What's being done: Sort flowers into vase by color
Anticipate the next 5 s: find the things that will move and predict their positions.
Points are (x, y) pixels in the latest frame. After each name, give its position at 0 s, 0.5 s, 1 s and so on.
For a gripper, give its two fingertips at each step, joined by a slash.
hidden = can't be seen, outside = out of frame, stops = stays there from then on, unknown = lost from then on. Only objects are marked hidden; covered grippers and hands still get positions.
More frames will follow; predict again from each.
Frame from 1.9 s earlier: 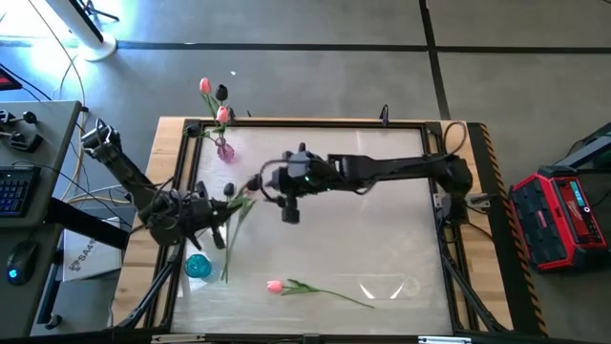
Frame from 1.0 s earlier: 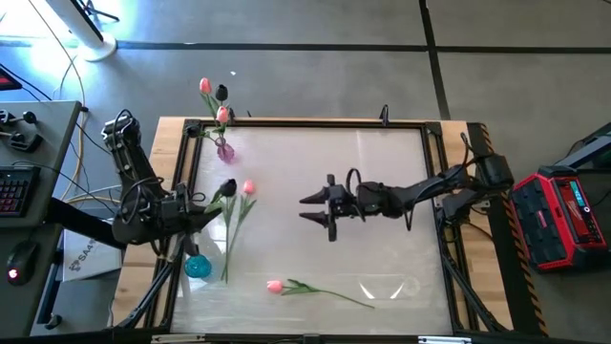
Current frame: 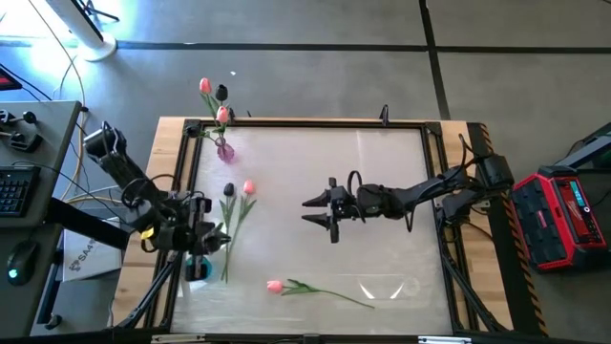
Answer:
black tulip: (222, 236) (218, 232) (228, 226) (235, 225) (238, 227) (242, 223) (247, 218) (253, 218) (256, 221) (256, 222) (248, 223)
robot's left gripper: (229, 240)/(229, 240) (223, 234)/(223, 234) (231, 222)/(231, 222) (243, 223)/(243, 223) (247, 227)/(247, 227) (255, 227)/(255, 227) (257, 225)/(257, 228) (257, 225)/(258, 234) (261, 232)/(260, 241) (263, 232)/(262, 236) (262, 234)/(262, 234)
robot's right gripper: (302, 216)/(302, 206) (303, 221)/(304, 210) (295, 218)/(294, 208) (257, 231)/(254, 218) (250, 229)/(247, 217) (249, 221)/(248, 216) (249, 213)/(249, 212) (256, 215)/(256, 215) (258, 221)/(258, 221) stops

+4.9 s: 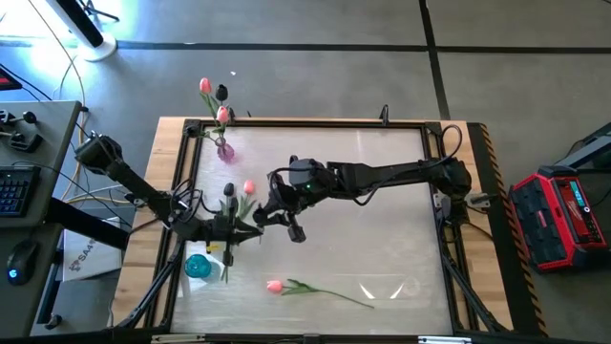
black tulip: (255, 224) (221, 223) (186, 232) (169, 249) (171, 254) (180, 254) (189, 253) (196, 255) stops
robot's left gripper: (263, 233)/(263, 233) (229, 221)/(229, 221) (195, 236)/(195, 236) (180, 259)/(180, 259) (180, 262)/(180, 262) (186, 262)/(185, 264) (196, 250)/(194, 258) (204, 231)/(203, 239) (203, 230)/(202, 239) (203, 251)/(200, 259) (225, 241)/(223, 248)
robot's right gripper: (258, 223)/(257, 219) (255, 218)/(255, 203) (254, 221)/(254, 207) (253, 221)/(253, 207) (252, 220)/(252, 205) (253, 220)/(253, 206) (254, 219)/(255, 205) (276, 223)/(279, 211) (287, 272)/(286, 260) (287, 287)/(286, 275) (287, 294)/(286, 282)

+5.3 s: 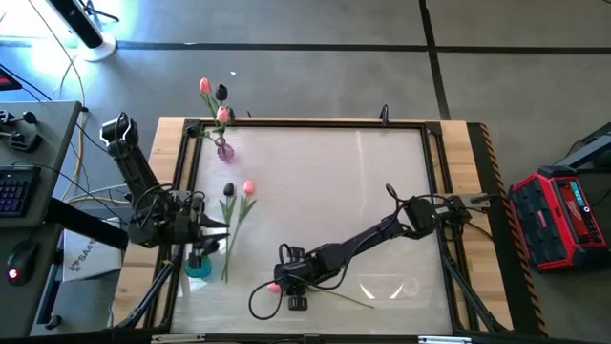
black tulip: (201, 254) (205, 252) (207, 251) (208, 249) stops
pink tulip: (315, 290) (306, 282) (297, 272) (288, 262) (284, 255) (280, 248) (274, 238) (257, 205) (245, 189) stops
robot's left gripper: (230, 227)/(230, 234) (232, 223)/(233, 229) (229, 219)/(230, 225) (214, 214)/(215, 226) (194, 240)/(190, 255) (200, 235)/(197, 250) (205, 231)/(203, 247) (213, 214)/(214, 229) (218, 198)/(221, 211) (223, 190)/(227, 204) (231, 188)/(234, 202)
robot's right gripper: (285, 289)/(285, 281) (276, 270)/(277, 269) (260, 251)/(260, 251) (263, 249)/(263, 249) (267, 238)/(267, 238) (261, 226)/(261, 226) (259, 223)/(259, 223) (245, 193)/(245, 193) (231, 180)/(231, 180) (232, 172)/(232, 172) (233, 178)/(233, 178)

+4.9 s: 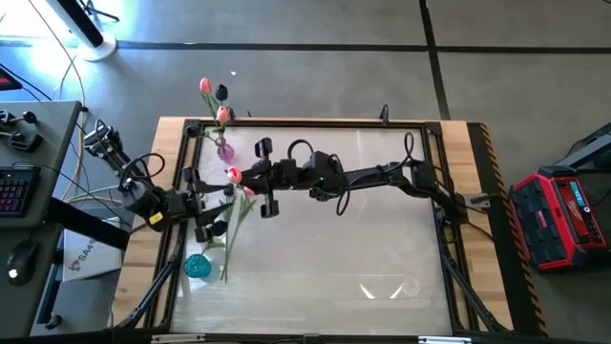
pink tulip: (243, 189) (243, 200) (242, 203) (235, 199) (219, 202) (204, 204) (197, 219) (201, 227) (203, 235) (200, 244) (198, 253)
robot's left gripper: (229, 188)/(232, 202) (241, 194)/(243, 208) (246, 194)/(247, 203) (243, 192)/(243, 193) (219, 176)/(219, 176) (207, 189)/(207, 189) (198, 229)/(198, 229) (207, 232)/(207, 232) (203, 235)/(203, 235) (201, 243)/(201, 244) (201, 254)/(201, 254)
robot's right gripper: (233, 175)/(233, 175) (236, 194)/(236, 194) (238, 202)/(238, 202) (235, 189)/(233, 184) (240, 214)/(232, 204) (239, 243)/(234, 237) (256, 267)/(254, 261) (262, 272)/(260, 265) (261, 269)/(260, 262) stops

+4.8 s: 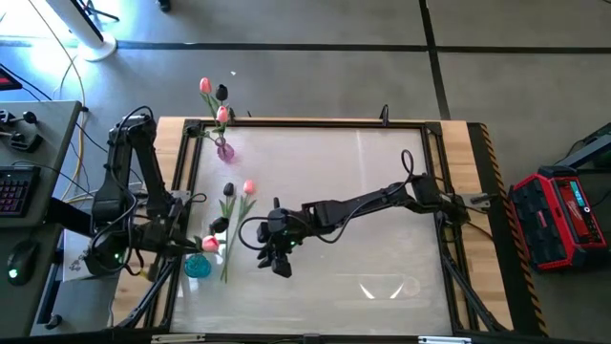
robot's left gripper: (201, 250)/(201, 250) (202, 255)/(201, 258) (204, 250)/(202, 257) (199, 248)/(196, 255) (198, 246)/(194, 253) (196, 249)/(192, 256) (187, 252)/(184, 260) (188, 254)/(185, 269) (193, 256)/(190, 272) (198, 257)/(196, 273) (202, 254)/(201, 270)
robot's right gripper: (260, 267)/(259, 260) (256, 269)/(256, 261) (254, 271)/(255, 260) (232, 270)/(232, 247) (223, 267)/(223, 241) (220, 271)/(219, 246) (227, 272)/(228, 248) (233, 274)/(234, 250) stops

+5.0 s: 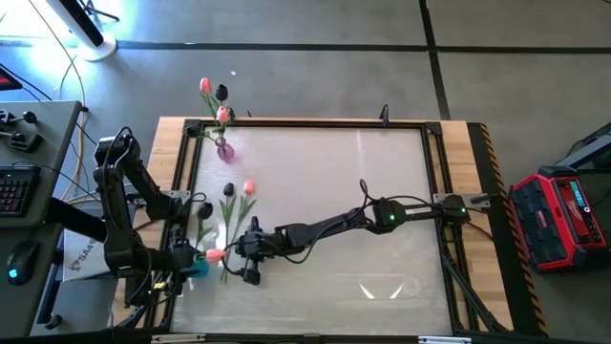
black tulip: (200, 235) (199, 233) (199, 233) (199, 233) (194, 231) stops
pink tulip: (202, 257) (200, 260) (200, 261) (200, 261) (200, 262) (200, 263) (204, 257) (209, 251) stops
robot's left gripper: (202, 254)/(201, 270) (202, 254)/(201, 270) (202, 255)/(201, 271) (201, 255)/(201, 271) (200, 255)/(200, 271) (198, 256)/(197, 272) (204, 253)/(204, 269) (214, 245)/(215, 261) stops
robot's right gripper: (236, 274)/(239, 251) (243, 272)/(247, 248) (244, 273)/(248, 249) (241, 269)/(247, 245) (237, 272)/(243, 247) (240, 272)/(246, 247) (246, 272)/(252, 248) (251, 263)/(258, 238) (242, 245)/(255, 224) (240, 203)/(255, 194) (243, 203)/(249, 200)

